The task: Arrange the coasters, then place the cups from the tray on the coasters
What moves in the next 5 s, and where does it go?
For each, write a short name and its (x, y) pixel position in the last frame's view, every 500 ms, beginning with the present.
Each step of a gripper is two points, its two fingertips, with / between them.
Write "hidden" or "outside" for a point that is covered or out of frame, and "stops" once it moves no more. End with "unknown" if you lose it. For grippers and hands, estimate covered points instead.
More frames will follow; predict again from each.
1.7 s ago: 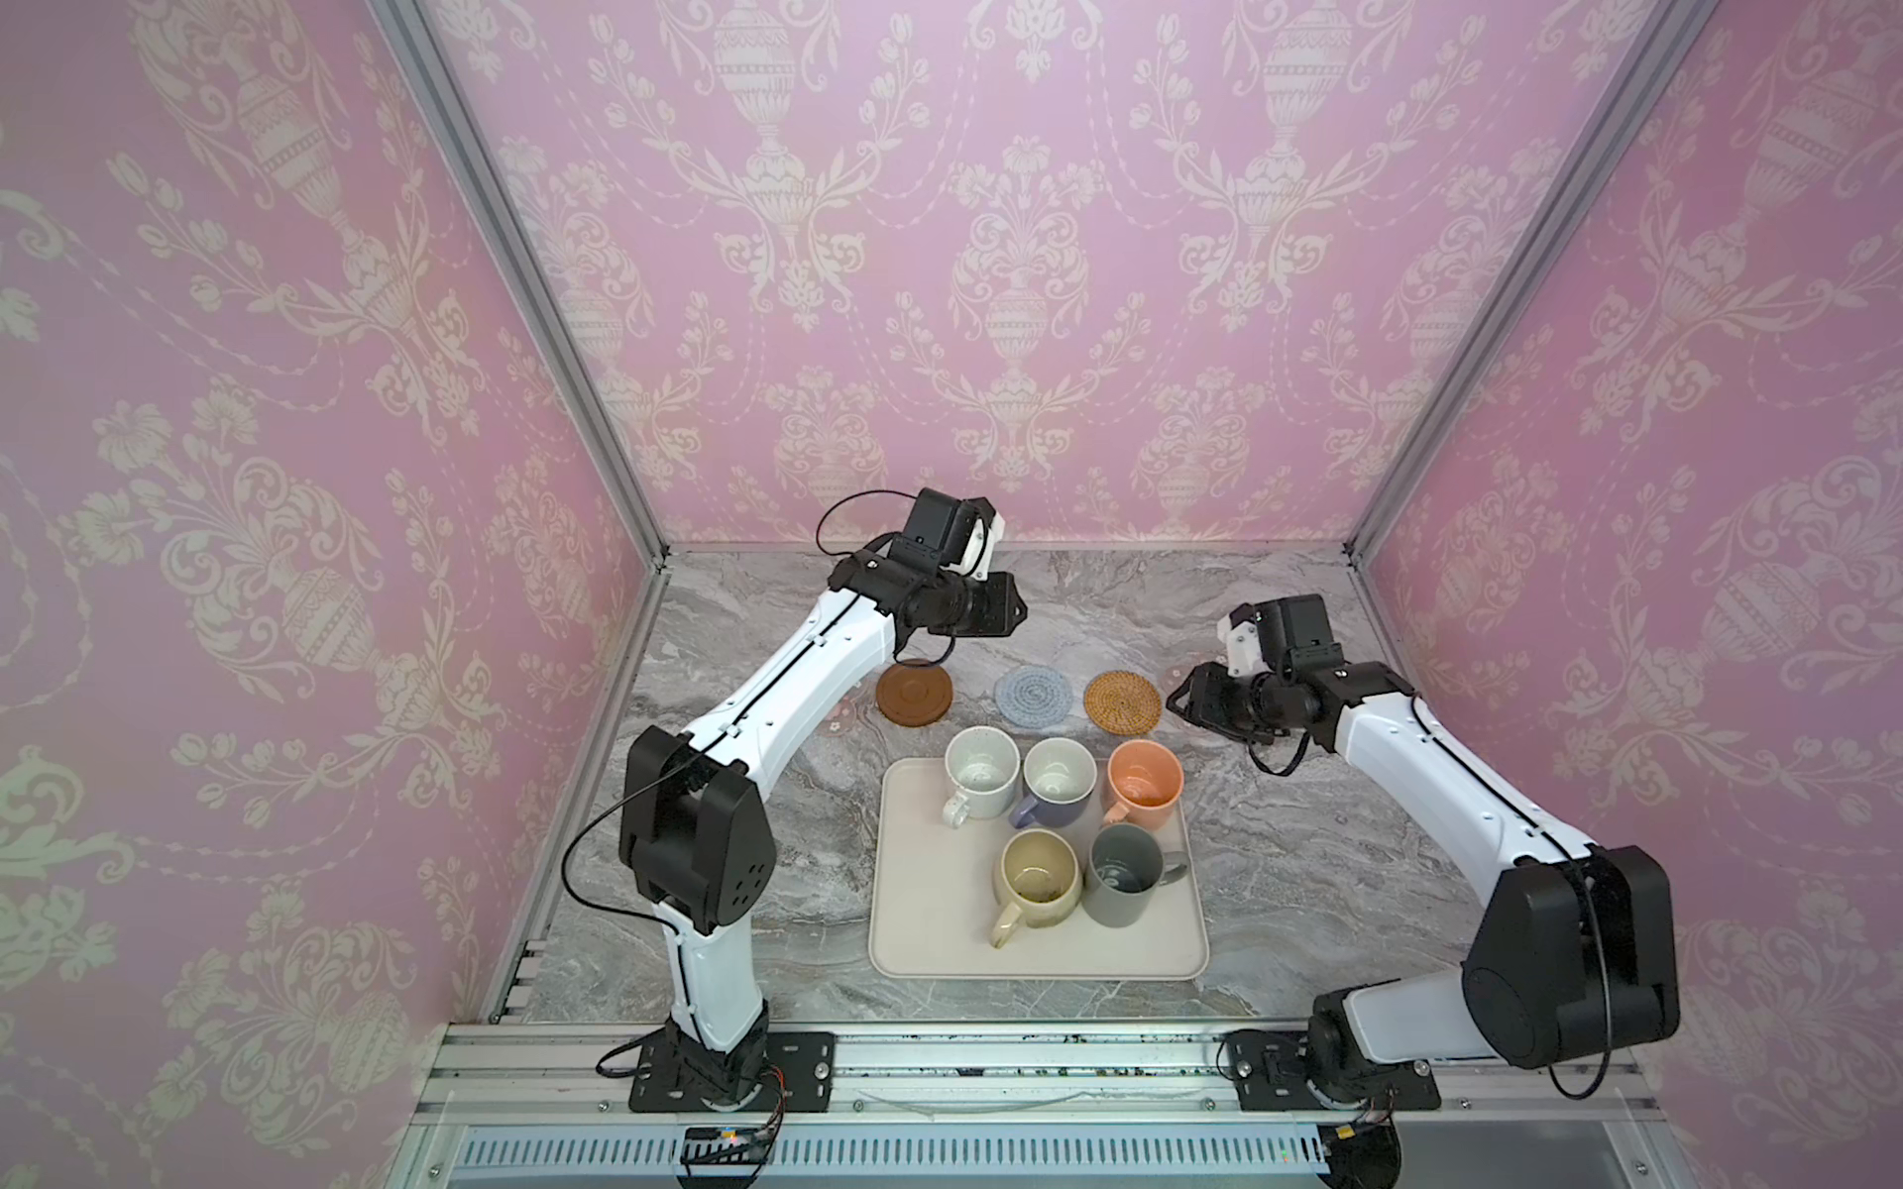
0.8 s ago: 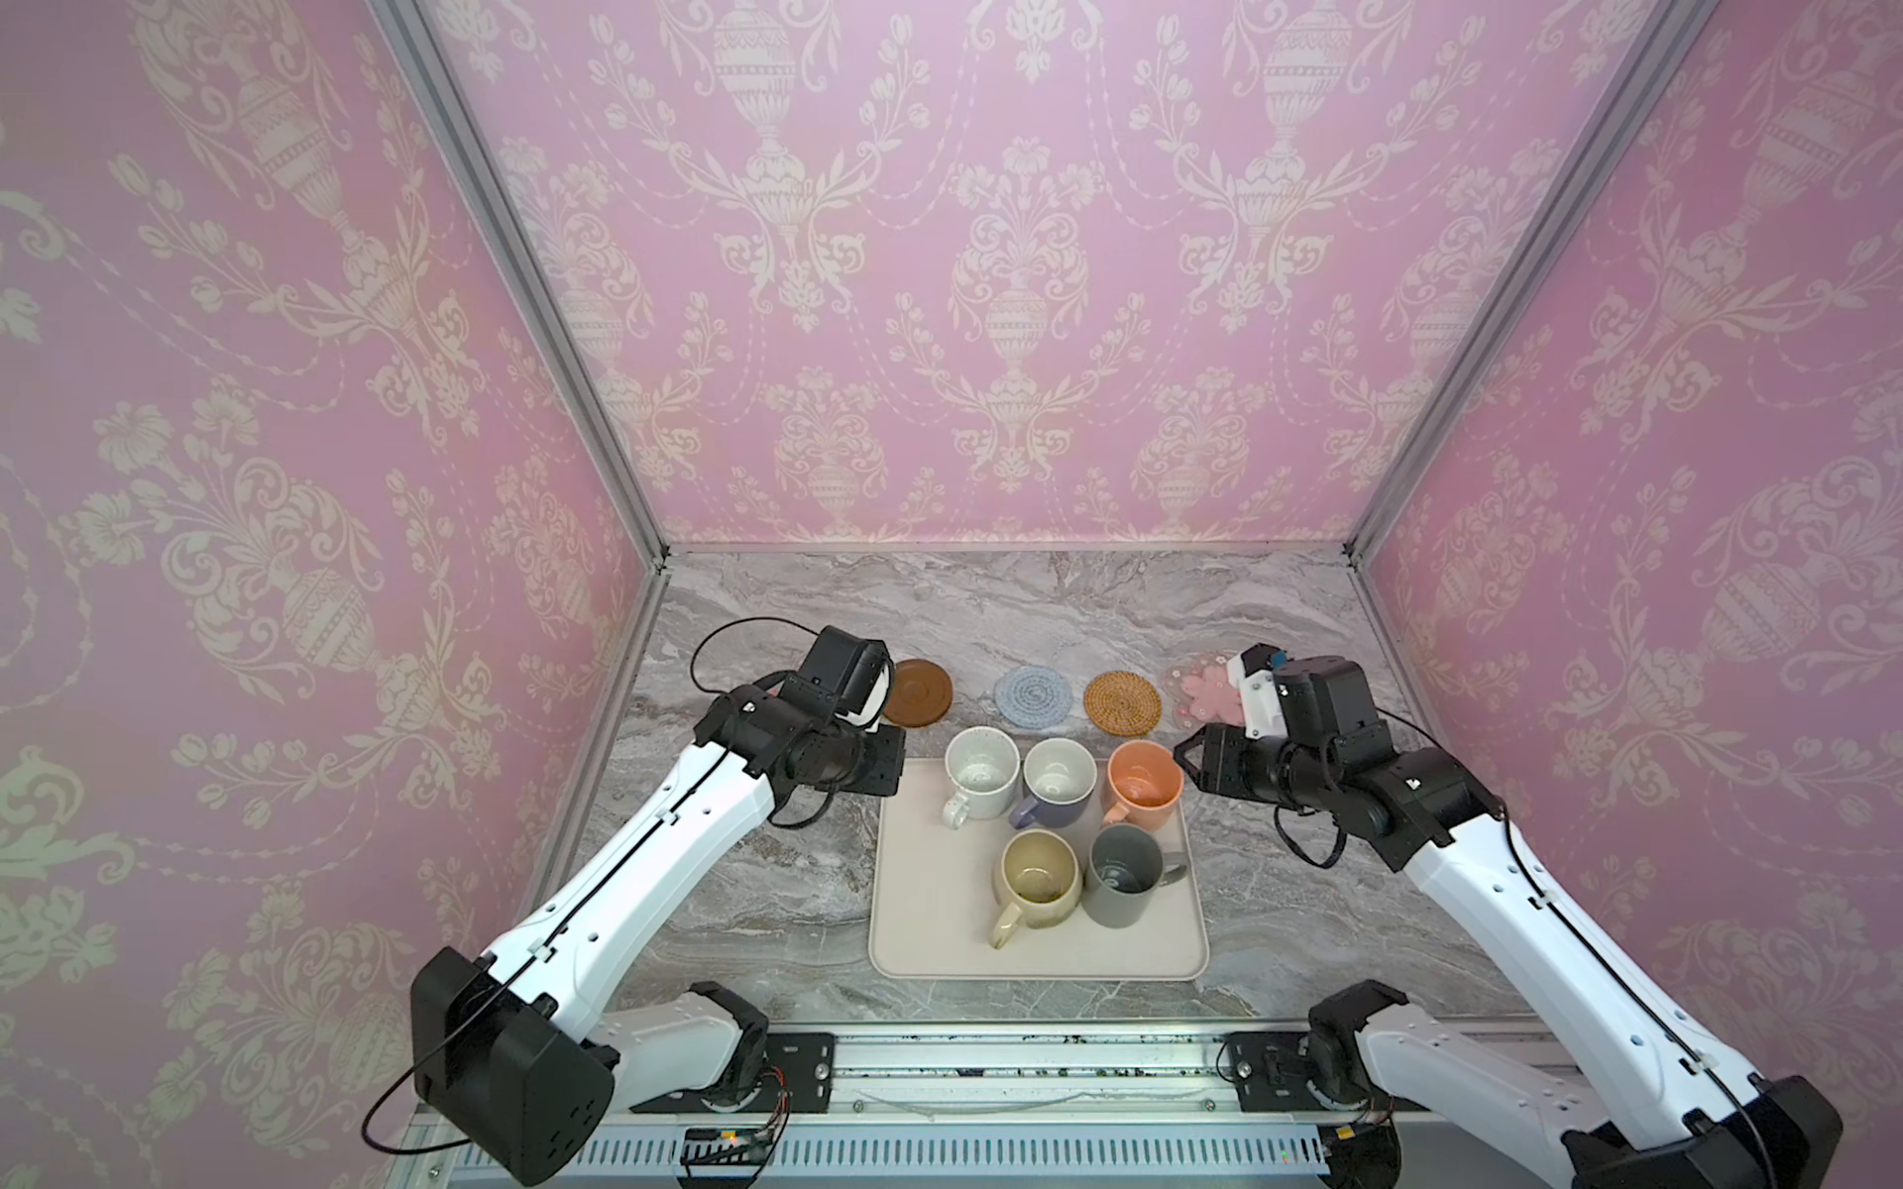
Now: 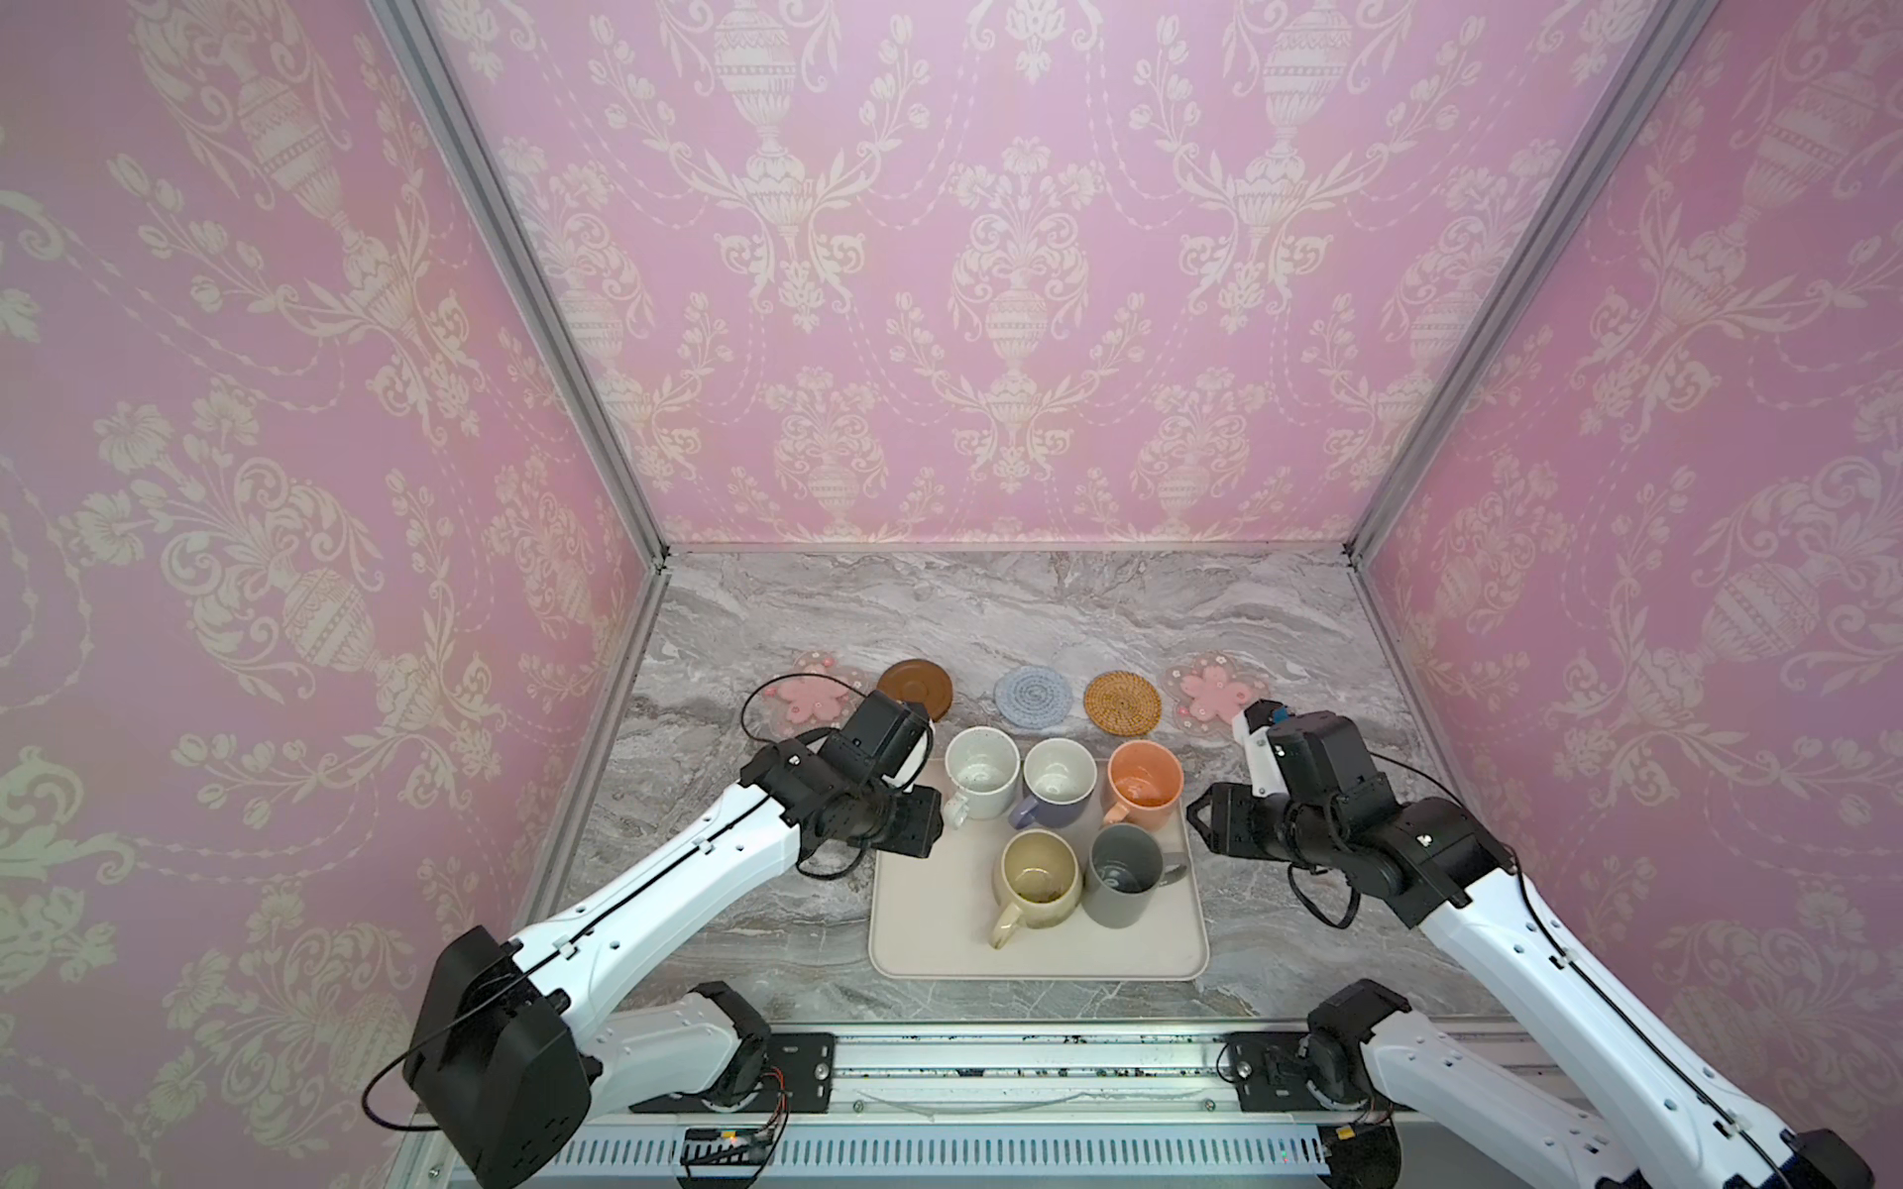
white mug: (981, 773) (981, 773) (981, 773) (981, 773) (981, 773) (967, 766) (955, 748) (941, 715) (923, 681) (914, 665) (911, 665)
robot's left gripper: (907, 825)/(941, 831) (927, 819)/(962, 827) (943, 805)/(976, 813) (949, 808)/(974, 814) (958, 809)/(971, 812) (946, 807)/(959, 810) (935, 795)/(948, 798) (924, 765)/(938, 767) (902, 718)/(916, 718) (905, 695)/(917, 695) (902, 695)/(914, 695)

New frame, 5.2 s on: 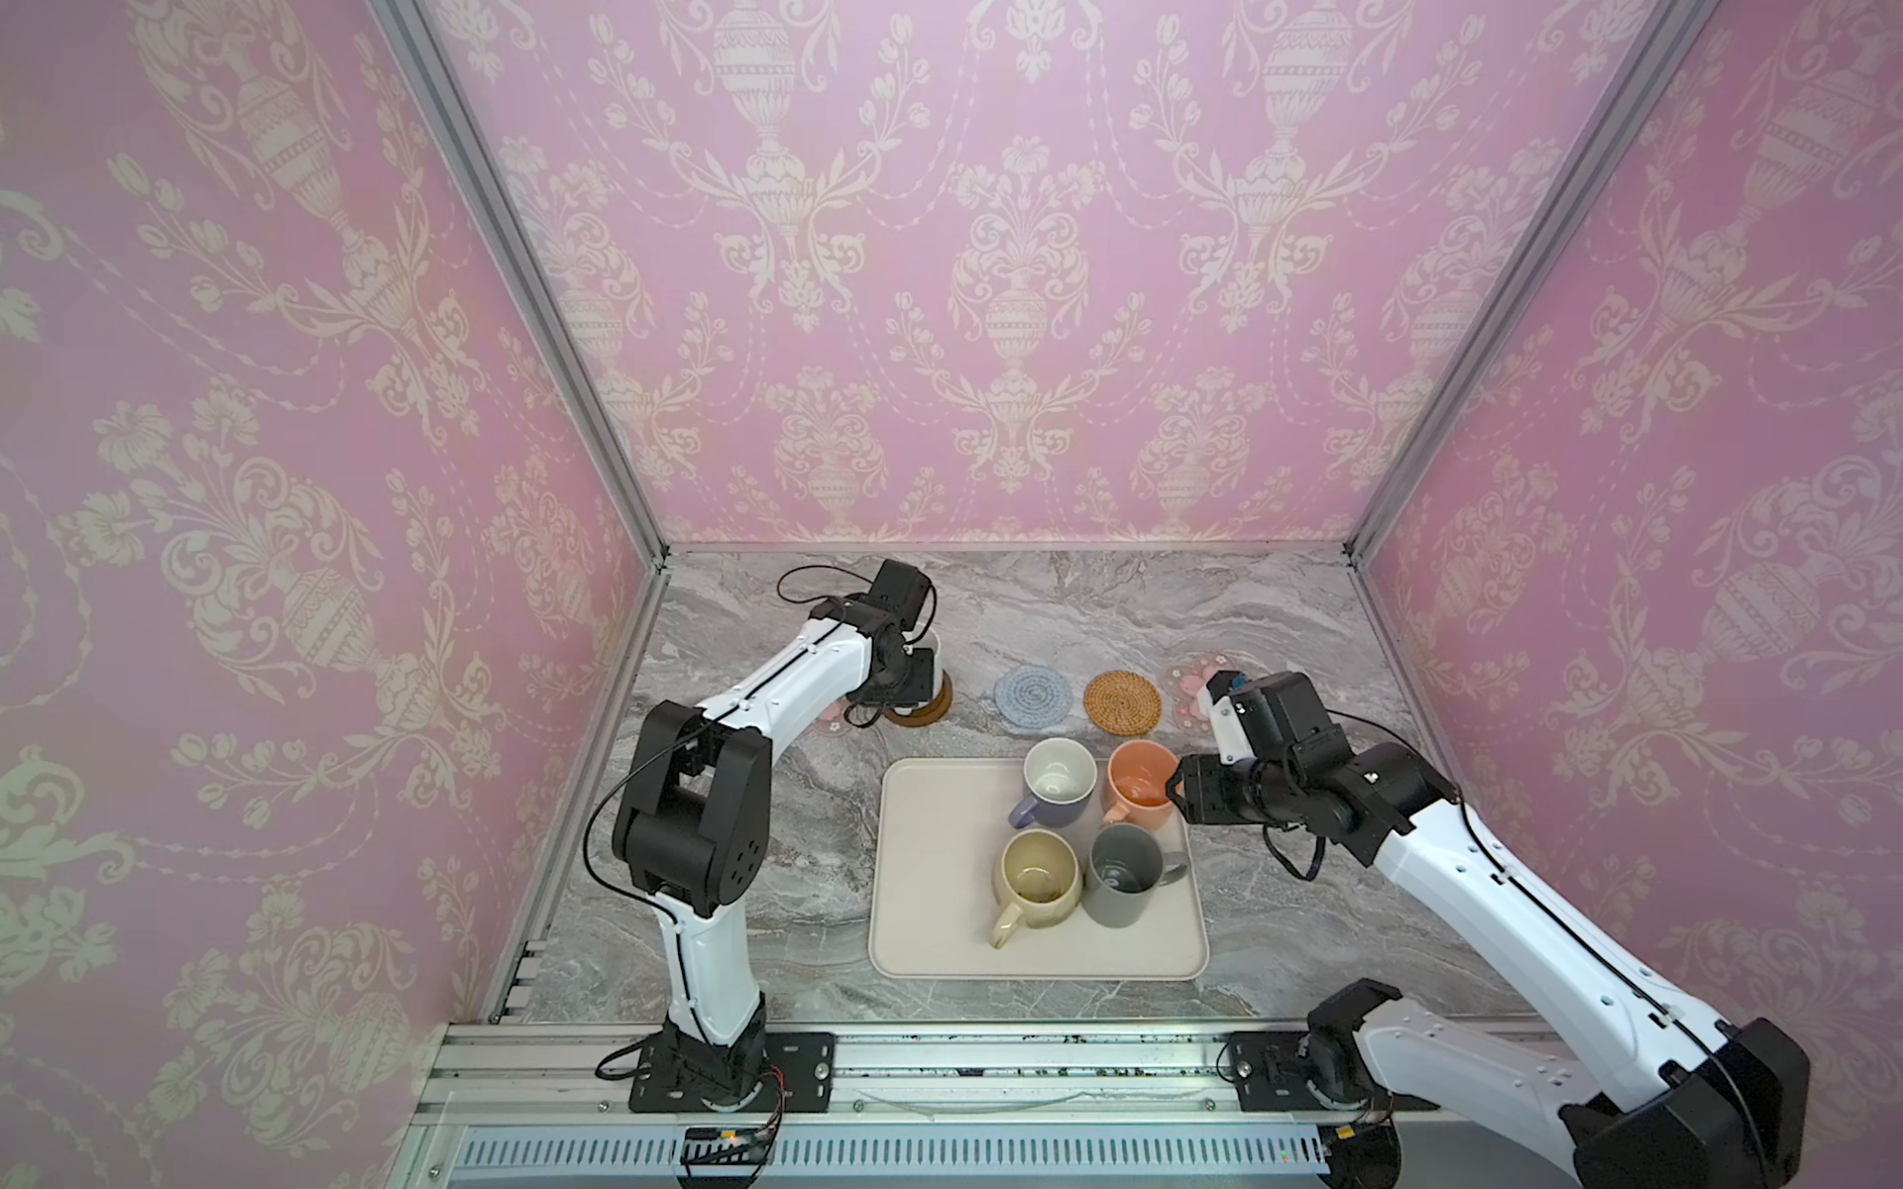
robot's left gripper: (898, 694)/(911, 694) (903, 698)/(915, 698) (896, 702)/(914, 702) (888, 704)/(917, 705) (873, 694)/(907, 694) (855, 700)/(890, 700) (845, 723)/(880, 723) stops
robot's right gripper: (1167, 789)/(1207, 787) (1167, 788)/(1207, 787) (1168, 786)/(1208, 785) (1167, 788)/(1207, 787) (1167, 798)/(1205, 799) (1178, 831)/(1215, 833) (1180, 844)/(1217, 848) (1180, 856)/(1216, 860) (1171, 891)/(1206, 893) (1162, 914)/(1198, 911) (1170, 914)/(1206, 910)

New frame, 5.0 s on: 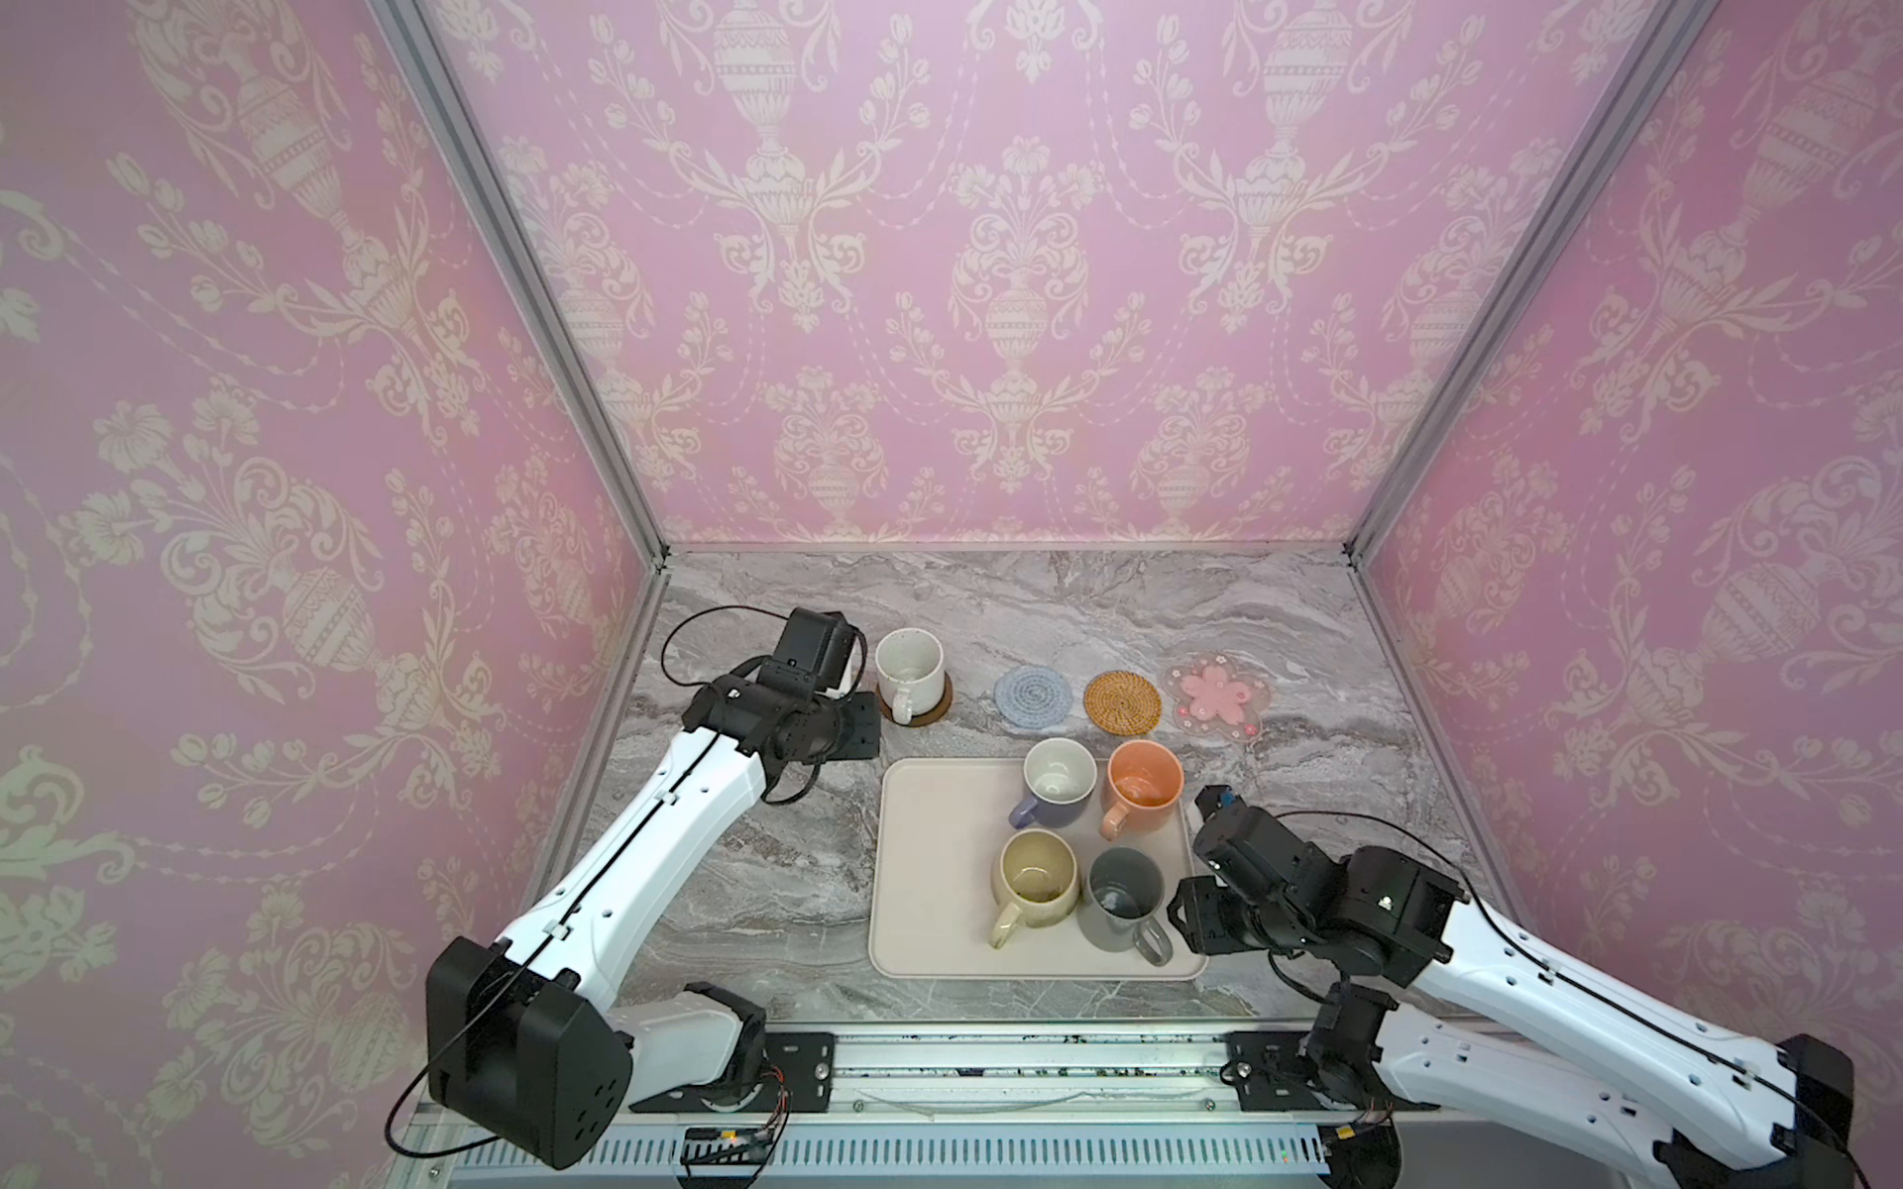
dark gray mug: (1124, 898) (1122, 898) (1121, 897) (1123, 888) (1138, 886) (1163, 874) (1204, 843) (1230, 804) (1245, 761) (1247, 716) (1239, 691)
robot's left gripper: (841, 731)/(878, 729) (849, 734)/(886, 733) (851, 737)/(889, 735) (852, 740)/(890, 738) (856, 743)/(894, 742) (864, 735)/(901, 734) (870, 735)/(906, 734) (875, 721)/(911, 721) (879, 711)/(915, 711) (879, 705)/(915, 705) (877, 696)/(913, 696)
robot's right gripper: (1170, 914)/(1206, 910) (1157, 954)/(1190, 944) (1130, 951)/(1165, 937) (1135, 932)/(1153, 924) (1152, 930)/(1163, 926) (1176, 922)/(1187, 918) (1217, 888)/(1229, 886) (1234, 856)/(1246, 854) (1249, 799)/(1262, 798) (1251, 748)/(1262, 748) (1247, 721)/(1258, 721)

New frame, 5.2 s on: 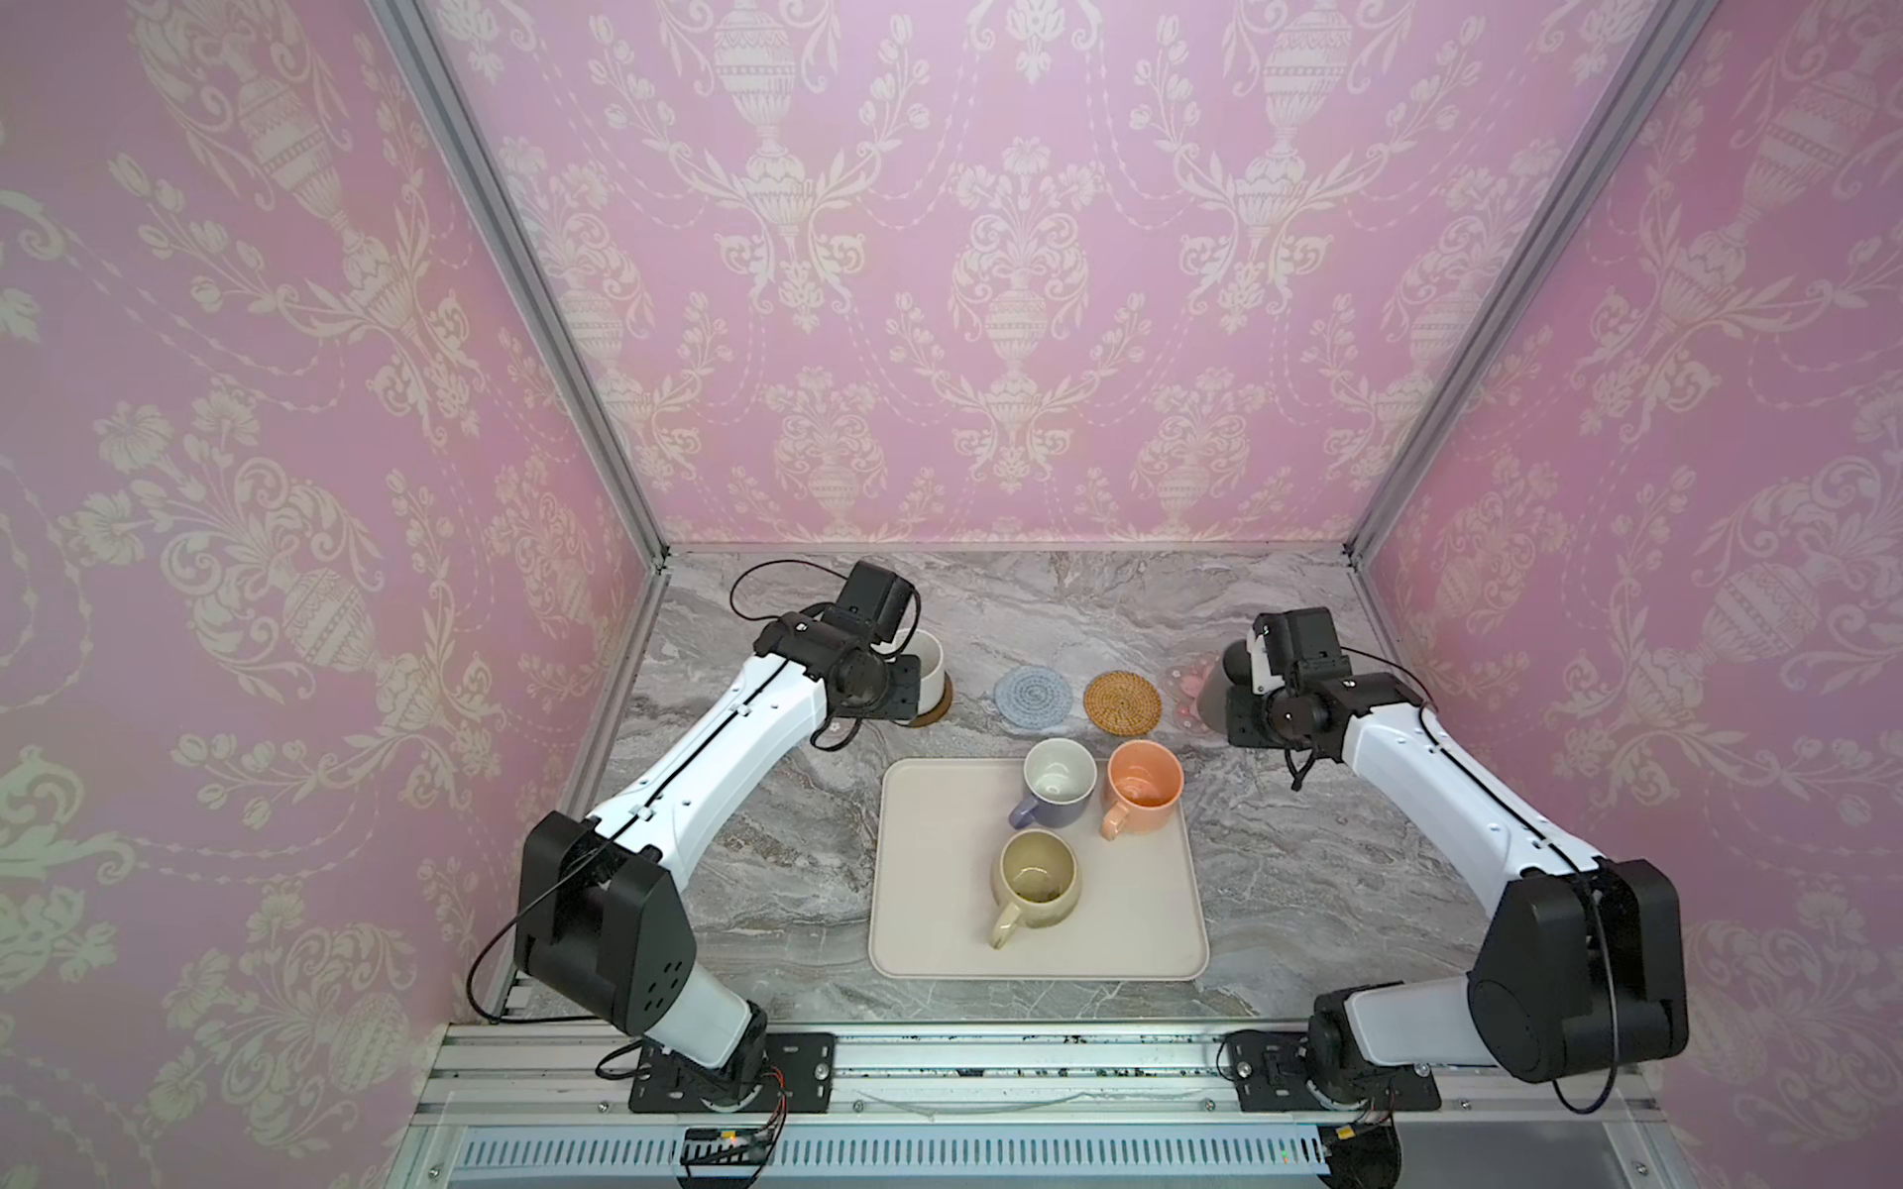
robot's left gripper: (873, 697)/(911, 698) (876, 688)/(914, 689) (881, 685)/(917, 686) (891, 682)/(926, 683) (892, 679)/(927, 680) (892, 679)/(927, 679) (900, 683)/(937, 684) (893, 699)/(931, 702) (874, 745)/(912, 748) (870, 783)/(908, 787) (897, 795)/(934, 800)
robot's right gripper: (1242, 718)/(1252, 718) (1236, 705)/(1246, 705) (1237, 704)/(1247, 704) (1234, 700)/(1243, 699) (1232, 707)/(1242, 706) (1227, 707)/(1248, 706) (1232, 706)/(1259, 706) (1244, 722)/(1274, 724) (1254, 746)/(1287, 750) (1247, 775)/(1280, 781) (1217, 789)/(1249, 793)

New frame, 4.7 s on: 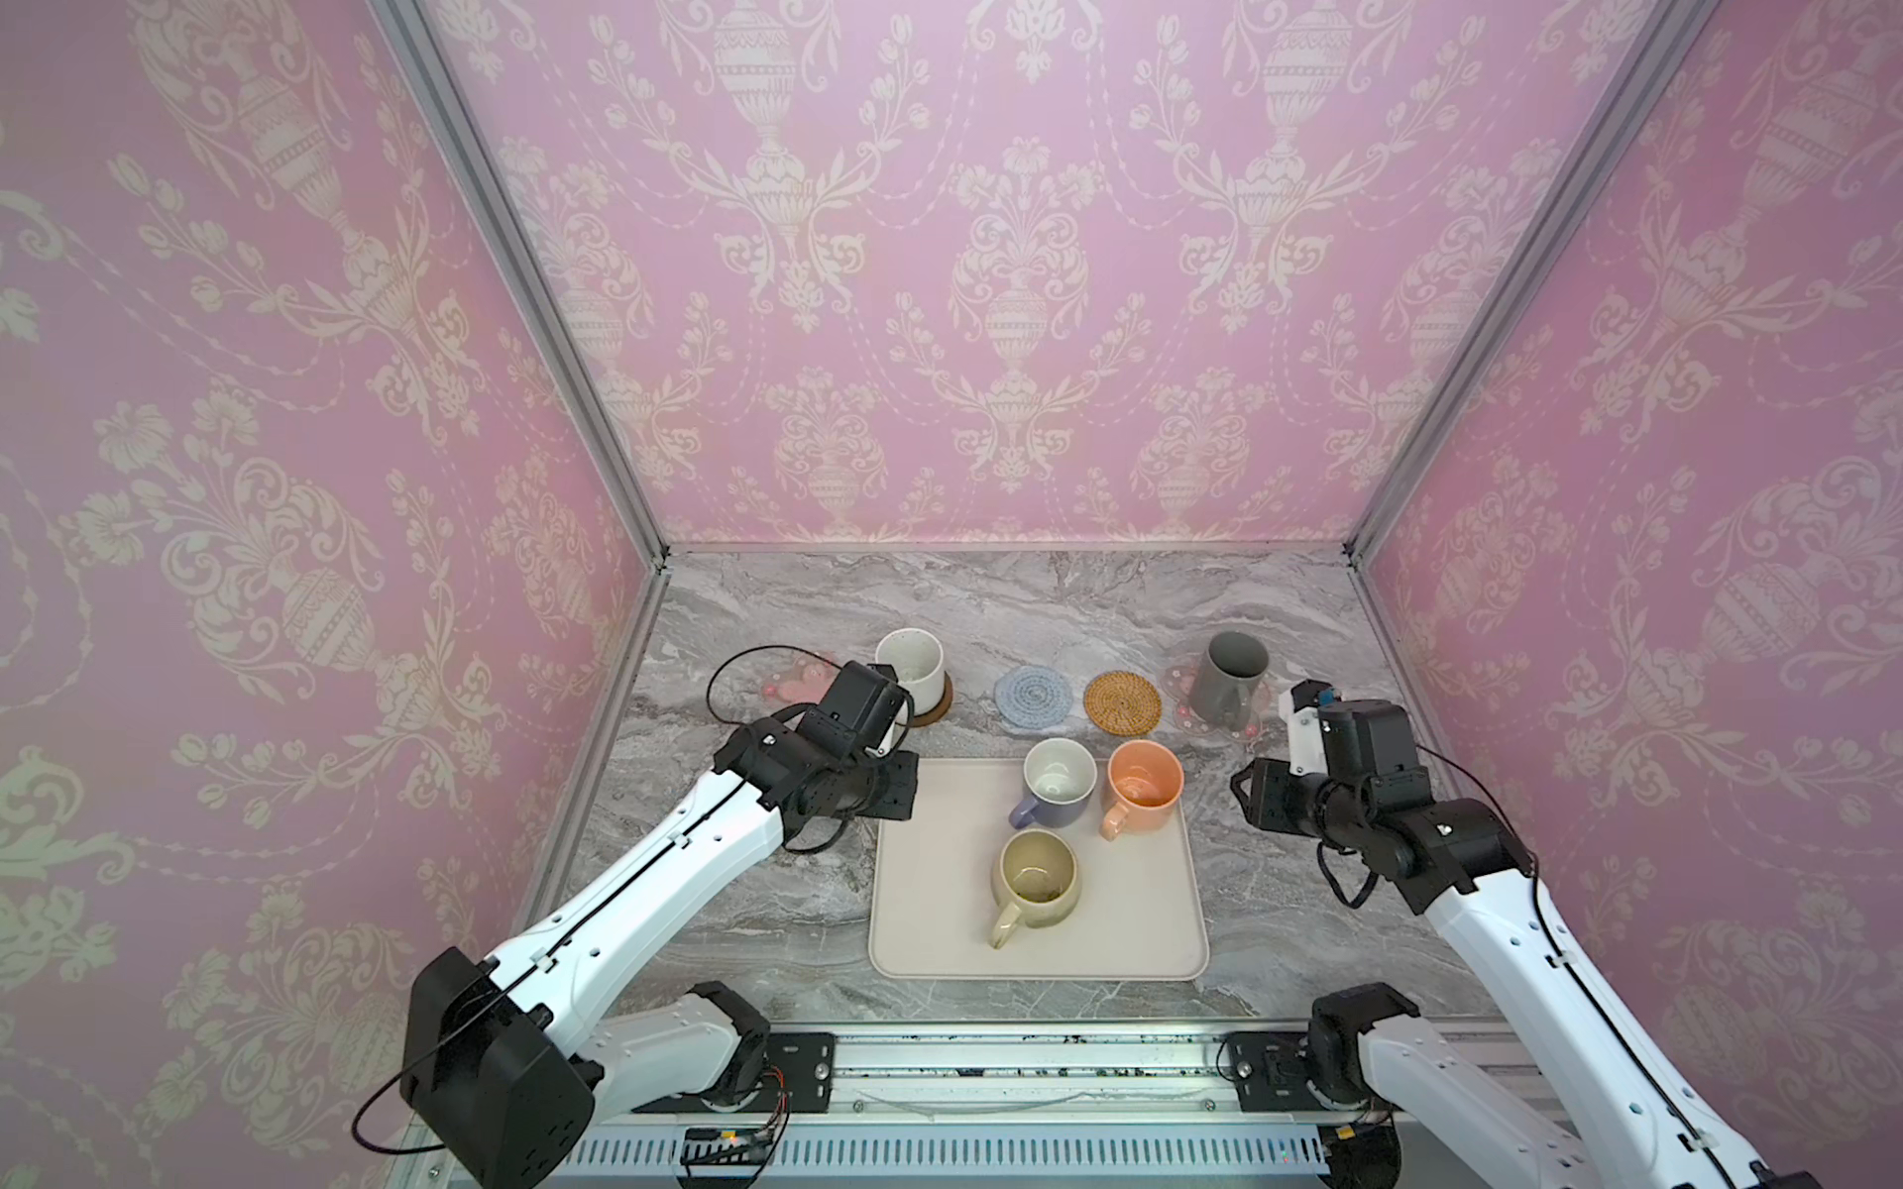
robot's left gripper: (877, 785)/(915, 789) (912, 797)/(949, 804) (950, 798)/(986, 808) (975, 809)/(1010, 821) (993, 806)/(1028, 818) (997, 801)/(1030, 815) (980, 788)/(1014, 802) (968, 788)/(1002, 803) (984, 792)/(1018, 807) (999, 792)/(1031, 806) (1003, 795)/(1026, 805)
robot's right gripper: (1233, 781)/(1265, 786) (1209, 792)/(1240, 796) (1207, 815)/(1238, 819) (1207, 820)/(1240, 823) stops

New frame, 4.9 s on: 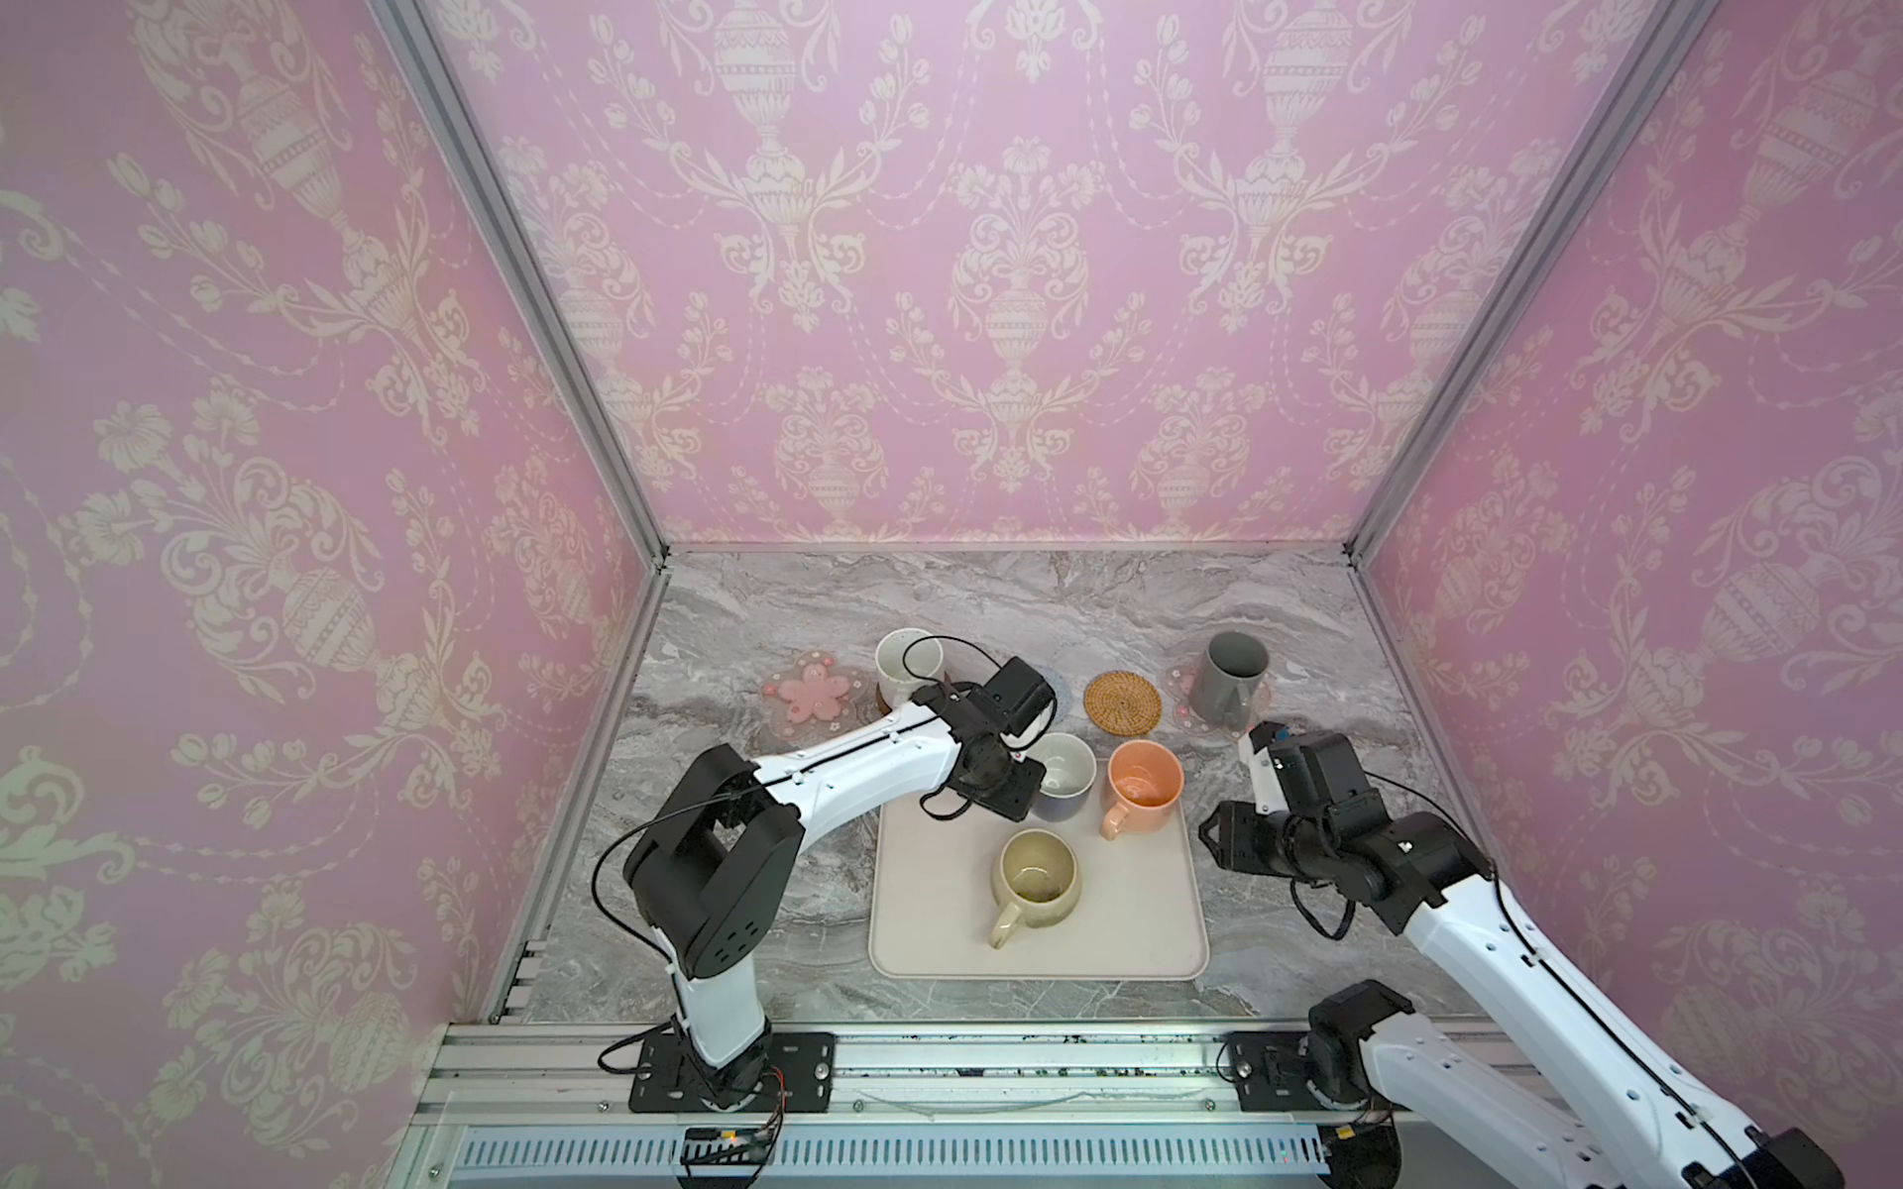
lavender mug with white interior: (1056, 776) (1056, 776) (1056, 776) (1058, 776) (1056, 771) (1047, 770) (1031, 767) (997, 757) (956, 753) (903, 745) (868, 733)
robot's left gripper: (1002, 794)/(1027, 805) (1001, 795)/(1026, 807) (1004, 794)/(1032, 808) (1007, 796)/(1032, 811) (1018, 798)/(1032, 808) (1026, 803)/(1035, 809) (998, 796)/(1008, 803) (963, 789)/(973, 796) (931, 798)/(941, 804) (887, 794)/(898, 798) (859, 789)/(871, 791)

